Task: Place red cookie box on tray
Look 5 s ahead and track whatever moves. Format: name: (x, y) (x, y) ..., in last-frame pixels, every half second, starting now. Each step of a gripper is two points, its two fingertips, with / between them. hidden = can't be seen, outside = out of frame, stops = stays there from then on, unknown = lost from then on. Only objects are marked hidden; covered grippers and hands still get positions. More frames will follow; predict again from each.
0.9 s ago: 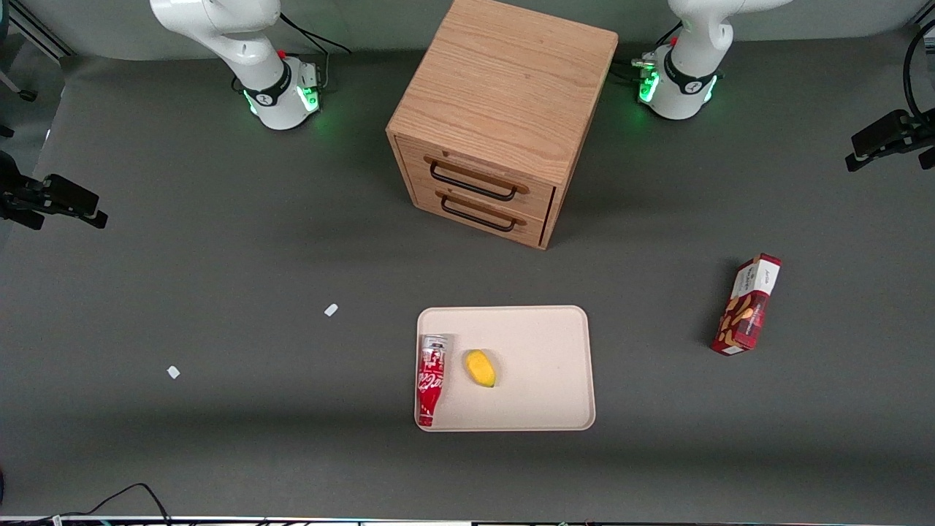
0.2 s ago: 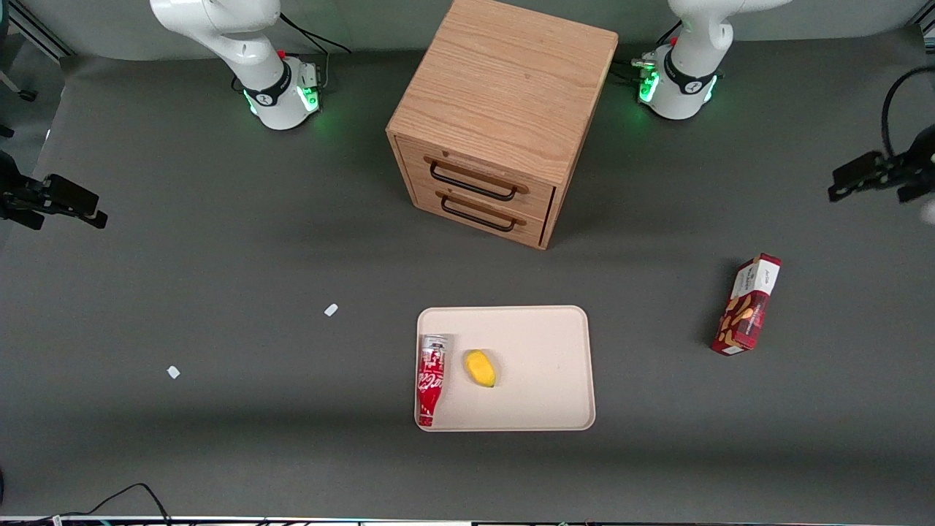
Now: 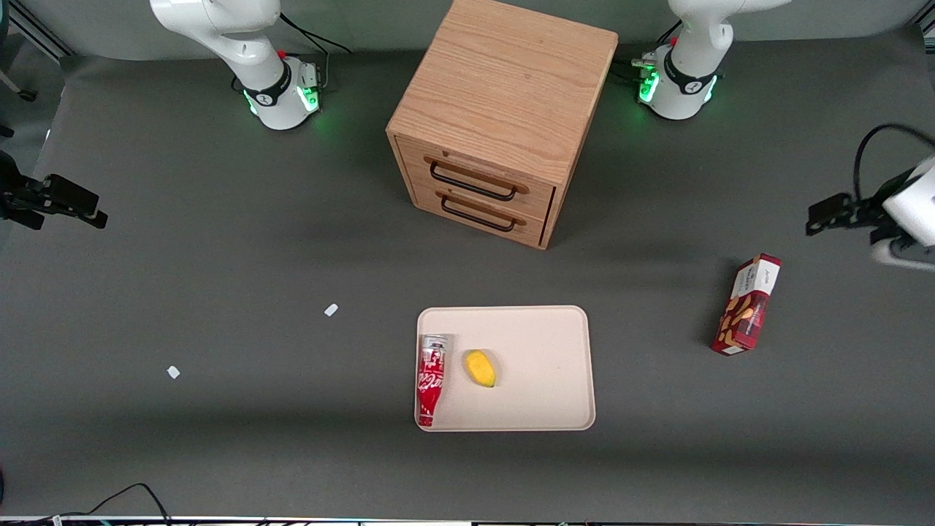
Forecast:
red cookie box: (747, 304) (747, 304) (747, 304) (738, 303) (744, 302) (763, 295) (728, 302) (642, 338) (583, 354) stops
gripper: (809, 231)/(869, 239) (754, 286)/(801, 296) (720, 302)/(761, 313) (723, 306)/(744, 312) (732, 307)/(740, 310) (774, 307)/(784, 310) (724, 301)/(736, 302) (627, 355)/(637, 356) (578, 362)/(586, 363) (576, 365)/(584, 365) (565, 366)/(597, 367)

